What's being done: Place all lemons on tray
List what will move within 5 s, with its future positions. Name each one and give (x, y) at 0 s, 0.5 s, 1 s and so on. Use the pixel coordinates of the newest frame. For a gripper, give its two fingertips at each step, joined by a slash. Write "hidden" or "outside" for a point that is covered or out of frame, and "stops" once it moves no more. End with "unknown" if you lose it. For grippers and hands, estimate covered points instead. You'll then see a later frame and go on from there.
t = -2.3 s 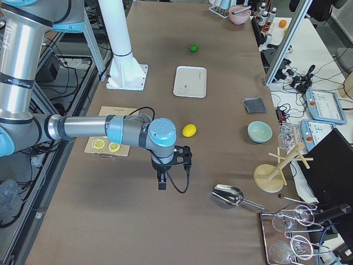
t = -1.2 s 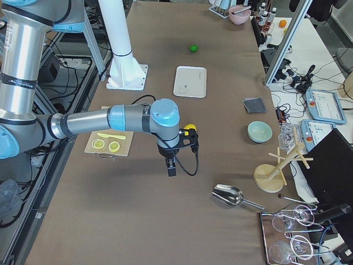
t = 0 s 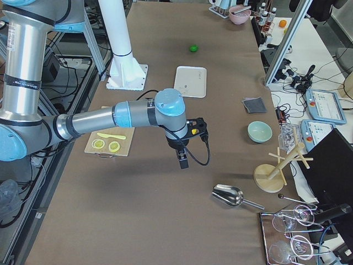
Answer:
green lime: (194, 48) (194, 48) (194, 48) (194, 48) (194, 48) (194, 50) (196, 54) (197, 57) (196, 62) (195, 66) (193, 71)
robot's left gripper: (217, 1)/(213, 5) (209, 19)/(205, 22) (197, 35)/(195, 38) (190, 44)/(190, 47) (190, 47)/(189, 51) (191, 49)/(190, 53) (192, 52)/(192, 54) (195, 57)/(195, 59) (192, 68)/(192, 70) (194, 65)/(192, 69) (203, 47)/(199, 50)
robot's right gripper: (180, 148)/(185, 166) (180, 152)/(182, 172) (184, 148)/(183, 166) (186, 145)/(184, 163) (186, 145)/(184, 163) (186, 145)/(185, 163) (186, 145)/(185, 163) (186, 145)/(185, 163) (187, 144)/(185, 162) (188, 142)/(188, 159) (193, 130)/(195, 146)

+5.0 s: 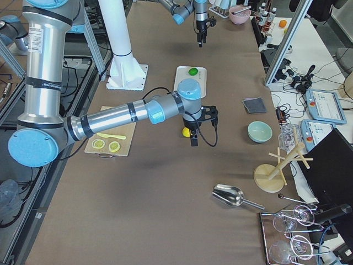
yellow lemon: (189, 130) (189, 130) (189, 130) (189, 131) (189, 129) (191, 120) (192, 100) hidden hidden hidden (197, 78)
robot's left gripper: (203, 45)/(200, 49) (206, 40)/(201, 43) (206, 39)/(202, 43) (206, 39)/(201, 43) (206, 39)/(201, 43) (206, 40)/(201, 43) (205, 40)/(201, 43) (205, 40)/(201, 43) (205, 40)/(201, 43) (207, 37)/(203, 40) (214, 20)/(209, 24)
robot's right gripper: (194, 128)/(195, 144) (195, 119)/(202, 129) (187, 119)/(196, 128) (184, 126)/(193, 135) (185, 129)/(193, 138) (187, 122)/(192, 130) (191, 94)/(191, 102) (197, 79)/(195, 87) (203, 76)/(202, 87) (210, 102)/(212, 114) (205, 148)/(211, 165)

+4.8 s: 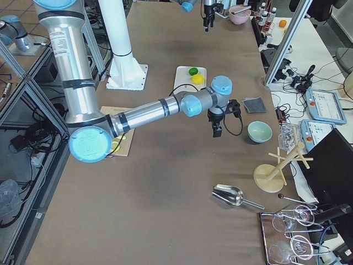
robot's left gripper: (210, 30)/(206, 34) (216, 7)/(211, 11) (207, 0)/(203, 4) outside/(197, 1) stops
robot's right gripper: (210, 125)/(215, 139) (196, 165)/(202, 183) (176, 183)/(179, 204) (173, 184)/(174, 205) (173, 182)/(174, 203) (172, 182)/(173, 203) (172, 181)/(173, 202) stops

